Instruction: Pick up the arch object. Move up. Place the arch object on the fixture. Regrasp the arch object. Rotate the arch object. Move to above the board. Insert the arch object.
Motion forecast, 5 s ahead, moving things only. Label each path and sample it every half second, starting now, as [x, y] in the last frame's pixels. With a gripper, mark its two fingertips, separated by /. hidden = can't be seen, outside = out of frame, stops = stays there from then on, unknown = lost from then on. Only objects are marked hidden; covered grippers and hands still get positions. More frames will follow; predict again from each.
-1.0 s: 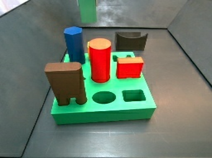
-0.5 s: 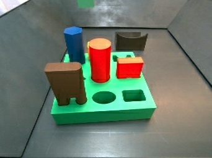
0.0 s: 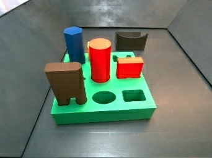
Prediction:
green arch block: hidden hidden hidden hidden hidden hidden [124, 5] [129, 21] [130, 34] [125, 40] [125, 44]
gripper: outside outside outside outside outside outside [133, 1]/outside [138, 25]/[125, 24] [137, 35]/[124, 34] [130, 40]/[118, 40] [131, 44]/[119, 43]

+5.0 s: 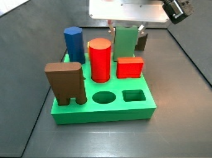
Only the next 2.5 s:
green arch block: [125, 44] [124, 44] [120, 45] [124, 45] [123, 46] [117, 51]
green board with shaped holes: [103, 88] [102, 88] [99, 90] [98, 91] [97, 91] [94, 92]
blue hexagonal peg: [75, 46] [74, 46] [71, 47] [70, 47] [69, 47] [66, 48]
red cylinder: [100, 60] [100, 60] [96, 61] [96, 61] [94, 62] [91, 62]
red rectangular block: [130, 68] [129, 67] [126, 68] [126, 69] [124, 69] [121, 69]
brown two-legged block: [66, 83] [66, 83] [62, 85] [60, 85] [58, 86] [54, 87]
yellow peg: [95, 51] [94, 51] [91, 52] [91, 53] [90, 53] hidden
gripper: [131, 44]/[119, 43] [130, 44]/[118, 43] [126, 44]/[114, 44] [128, 45]/[116, 46] [127, 44]/[115, 45] [121, 51]/[110, 51]

